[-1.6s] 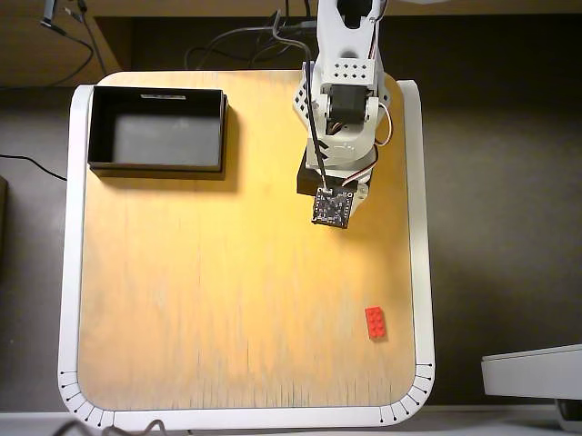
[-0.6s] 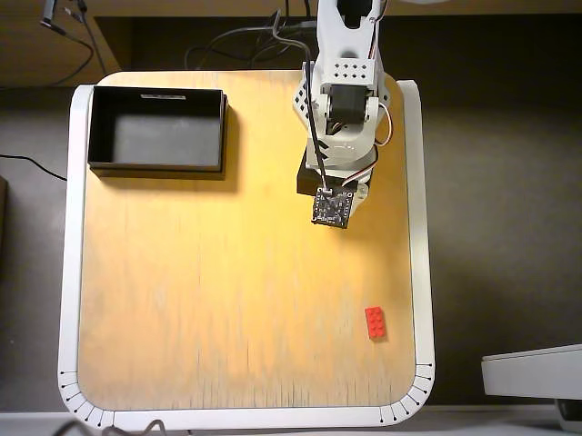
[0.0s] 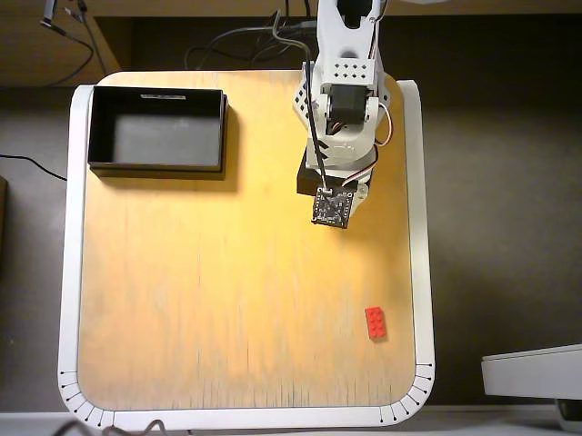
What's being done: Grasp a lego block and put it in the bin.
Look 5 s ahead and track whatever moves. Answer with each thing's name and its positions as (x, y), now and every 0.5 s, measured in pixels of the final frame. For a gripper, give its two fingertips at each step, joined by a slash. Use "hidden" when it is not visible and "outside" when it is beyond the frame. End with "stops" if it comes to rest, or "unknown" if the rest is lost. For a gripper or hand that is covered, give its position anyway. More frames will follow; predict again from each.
gripper: (347, 310)/(347, 310) (347, 310)/(347, 310) (347, 310)/(347, 310) (352, 312)/(352, 312) (368, 344)/(367, 344) (370, 398)/(364, 389) (395, 418)/(383, 403) outside/(397, 434) outside outside outside

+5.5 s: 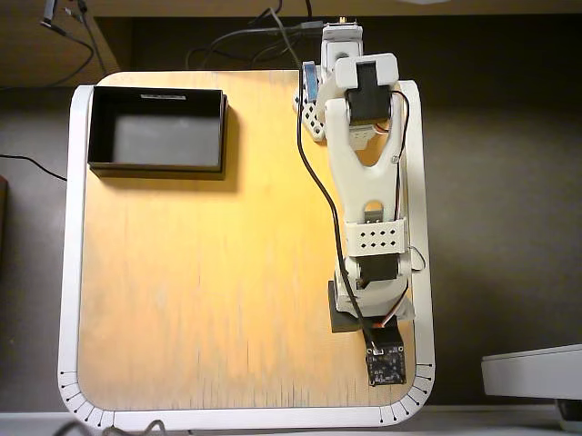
red lego brick: hidden hidden hidden hidden hidden hidden (364, 315) hidden hidden (196, 169) (184, 156)
gripper: outside outside outside outside outside outside outside outside (224, 401)/(224, 398) (88, 268)/(92, 268) (17, 173)/(24, 175)

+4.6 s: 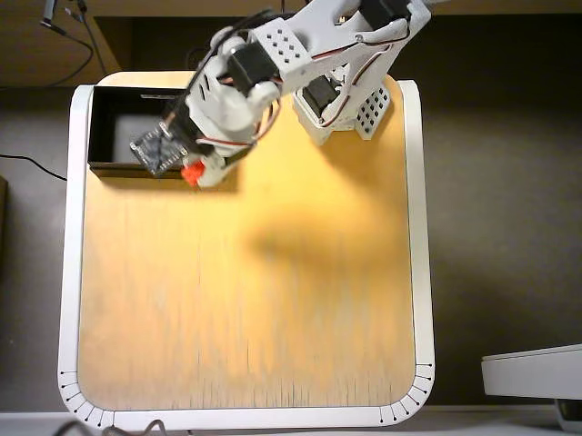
red lego brick: (196, 169) (181, 152) (166, 136) (167, 129) (168, 136) (170, 141) hidden (170, 141) stops
gripper: (62, 234)/(67, 234) (11, 172)/(19, 174) (9, 172)/(16, 174) (24, 159)/(32, 162) (21, 156)/(36, 163) (20, 142)/(41, 153) (25, 210)/(30, 210) (102, 300)/(103, 300) (299, 309)/(298, 309) (398, 285)/(398, 286) (397, 299)/(397, 299)

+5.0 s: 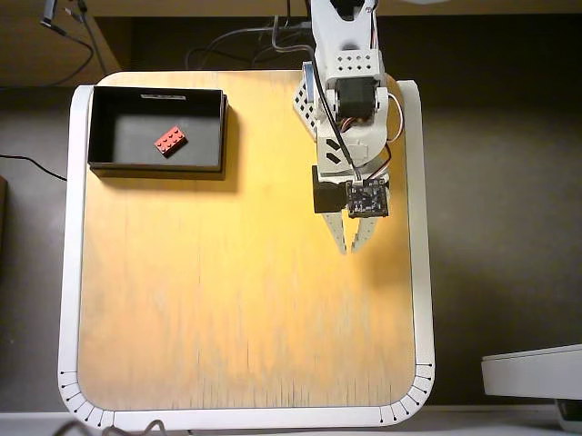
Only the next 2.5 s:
gripper: (397, 299)/(397, 299) (385, 306)/(385, 306) (375, 309)/(375, 309) stops

